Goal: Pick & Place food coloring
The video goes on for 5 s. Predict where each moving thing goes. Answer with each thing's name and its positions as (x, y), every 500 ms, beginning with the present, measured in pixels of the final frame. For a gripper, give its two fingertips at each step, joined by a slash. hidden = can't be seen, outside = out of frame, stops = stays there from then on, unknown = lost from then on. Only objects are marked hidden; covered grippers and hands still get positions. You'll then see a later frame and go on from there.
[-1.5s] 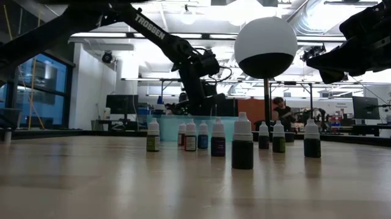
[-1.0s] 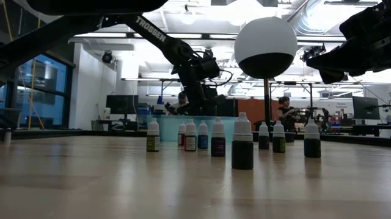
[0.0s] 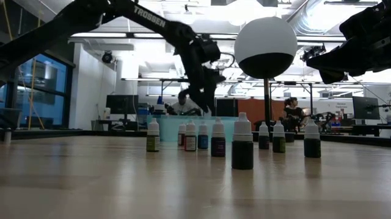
robot's left gripper: (207, 110)/(212, 110) (188, 97)/(192, 96) (170, 63)/(174, 61) (147, 13)/(151, 8) (127, 18)/(130, 14) (122, 70)/(121, 62) (135, 87)/(132, 80) (131, 122)/(127, 117) (150, 115)/(144, 112) (154, 130)/(149, 128) (155, 128)/(150, 126)

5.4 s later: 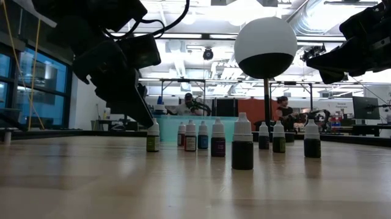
robot's left gripper: (156, 128)/(152, 126) (158, 121)/(153, 120) (154, 137)/(147, 138) (159, 140)/(153, 143) (165, 126)/(159, 129) (160, 128)/(153, 130) (160, 128)/(154, 130) (160, 130)/(154, 130) stops

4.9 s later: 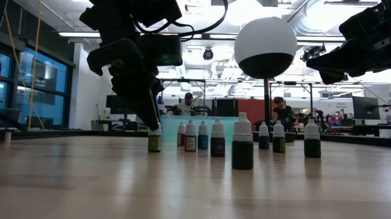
green-labeled food coloring bottle: (155, 136) (156, 124) (175, 78) (194, 32) (197, 78) (196, 99) (195, 119) hidden hidden hidden hidden
robot's left gripper: (157, 130)/(156, 130) (158, 112)/(157, 111) (182, 46)/(182, 44) (193, 32)/(195, 30) (196, 77)/(197, 76) (197, 107)/(198, 107) (193, 115)/(195, 115) (182, 118)/(184, 118) (185, 124)/(187, 124) (189, 127)/(191, 127) (187, 128)/(192, 127)

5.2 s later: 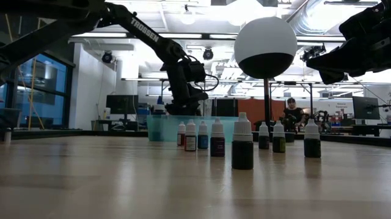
robot's left gripper: (187, 128)/(192, 127) (193, 114)/(197, 113) (193, 90)/(197, 87) (185, 57)/(187, 50) (192, 27)/(194, 17) (216, 10)/outside (244, 39)/(244, 21) (222, 87)/(217, 74) (225, 101)/(223, 97) (237, 102)/(240, 95) (238, 120)/(242, 116)

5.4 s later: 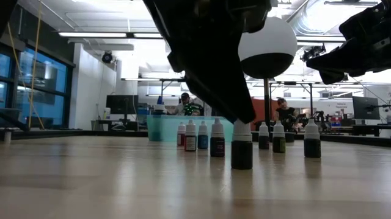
dark food coloring bottle: (242, 142) (242, 142) (242, 142) (242, 142) (242, 142) (242, 142) (241, 132) (239, 80) (237, 49) hidden hidden
robot's left gripper: (241, 126)/(248, 123) (238, 128)/(242, 125) (240, 140)/(243, 138) (239, 140)/(243, 139) (239, 140)/(243, 138) (240, 140)/(243, 138) (241, 139)/(243, 138) (231, 116)/(232, 114) outside outside outside

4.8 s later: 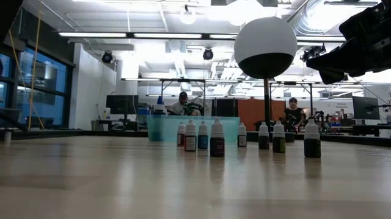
dark food coloring bottle: hidden hidden hidden (199, 78) (204, 96) (206, 104) (203, 109) (201, 110) (197, 111) (193, 111) (200, 118)
robot's left gripper: outside (202, 13)/(205, 11) (198, 49)/(201, 48) (198, 77)/(200, 76) (203, 95)/(205, 94) (206, 102)/(208, 102) (203, 105)/(205, 104) (199, 108)/(201, 108) (194, 111)/(197, 111) (191, 108)/(193, 107) (194, 123)/(196, 123)

